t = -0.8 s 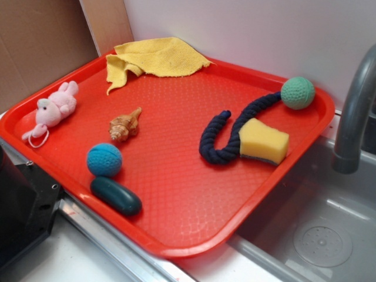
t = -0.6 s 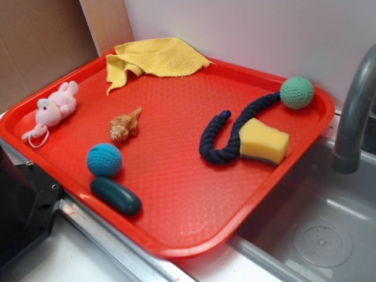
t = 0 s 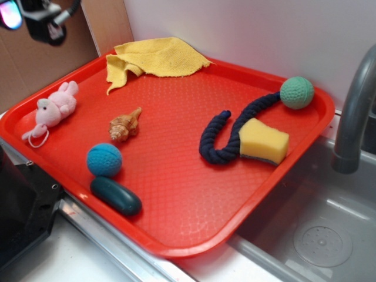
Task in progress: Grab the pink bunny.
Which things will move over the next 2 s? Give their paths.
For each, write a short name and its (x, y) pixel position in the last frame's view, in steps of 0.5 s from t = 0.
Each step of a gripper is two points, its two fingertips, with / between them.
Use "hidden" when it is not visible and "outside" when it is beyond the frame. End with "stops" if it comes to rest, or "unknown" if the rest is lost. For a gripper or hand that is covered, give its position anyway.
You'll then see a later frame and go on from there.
pink plush bunny: (53, 110) (54, 110) (55, 109) (79, 104) (73, 88)
robot's right gripper: (10, 27)/(47, 38) (17, 96)/(49, 103) (41, 110)/(70, 120) (68, 106)/(90, 117) (63, 97)/(81, 105)

